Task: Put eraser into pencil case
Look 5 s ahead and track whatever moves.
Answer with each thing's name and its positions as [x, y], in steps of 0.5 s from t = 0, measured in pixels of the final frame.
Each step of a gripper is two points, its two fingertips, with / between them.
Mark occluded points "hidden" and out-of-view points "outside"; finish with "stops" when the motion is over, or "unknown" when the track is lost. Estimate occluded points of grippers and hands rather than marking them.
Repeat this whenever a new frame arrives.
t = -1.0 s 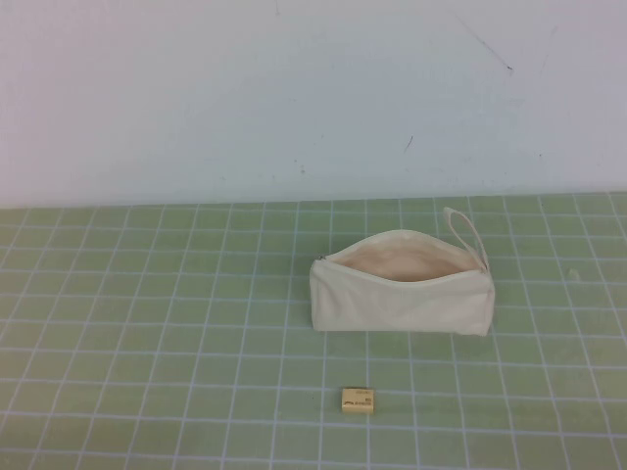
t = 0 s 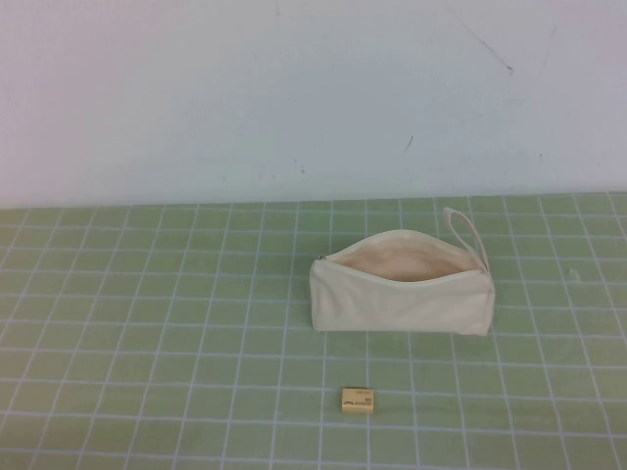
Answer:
small tan eraser: [358, 400] [358, 400] [358, 400] [358, 400] [358, 400] [358, 400] [358, 400] [351, 399] [361, 348] hidden hidden
robot's left gripper: outside outside [0, 392]/[0, 392] [95, 383]/[96, 383] [281, 381]/[282, 381] [334, 386]/[375, 404] [339, 395]/[381, 408] [337, 397]/[364, 406] [349, 388]/[376, 399] [401, 241]/[431, 249] [380, 237]/[409, 242]

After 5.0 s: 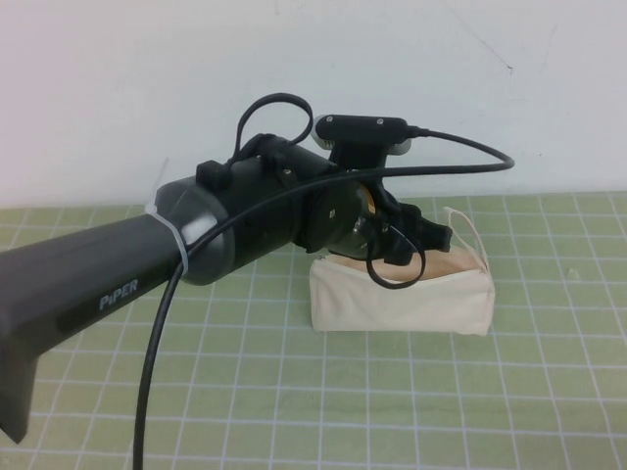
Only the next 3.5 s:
robot's left gripper: [380, 237]/[409, 242] [374, 241]/[409, 247] [318, 290]/[319, 290] [205, 373]/[205, 373] [67, 450]/[68, 450] outside outside outside

